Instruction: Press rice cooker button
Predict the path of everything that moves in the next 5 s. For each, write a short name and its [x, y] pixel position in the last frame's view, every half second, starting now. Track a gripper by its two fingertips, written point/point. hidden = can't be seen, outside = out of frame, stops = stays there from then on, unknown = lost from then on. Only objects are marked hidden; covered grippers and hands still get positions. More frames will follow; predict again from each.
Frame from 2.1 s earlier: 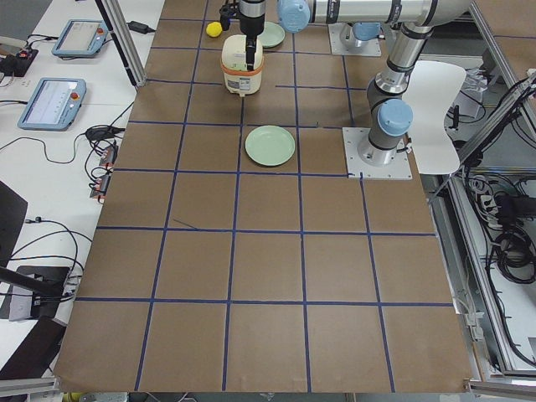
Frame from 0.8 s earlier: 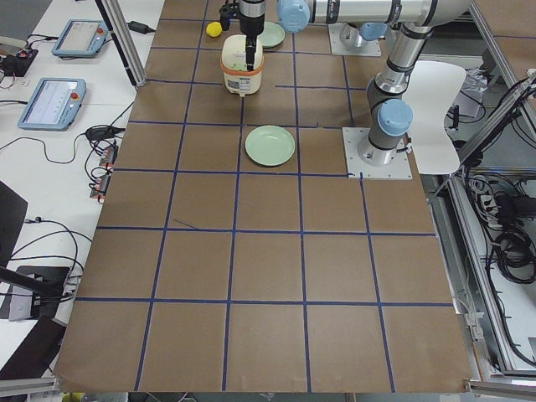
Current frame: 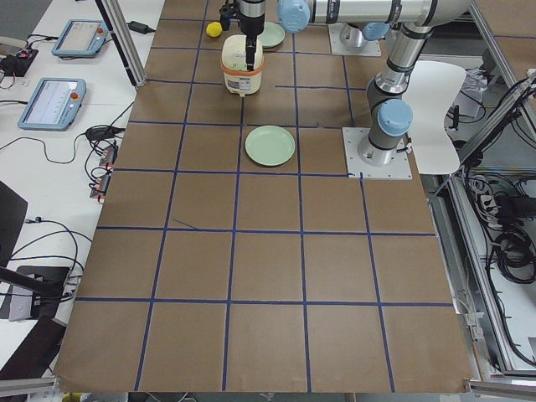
robot's right gripper: [245, 26]/[245, 26] [243, 31]/[243, 31] [242, 34]/[242, 34] stops

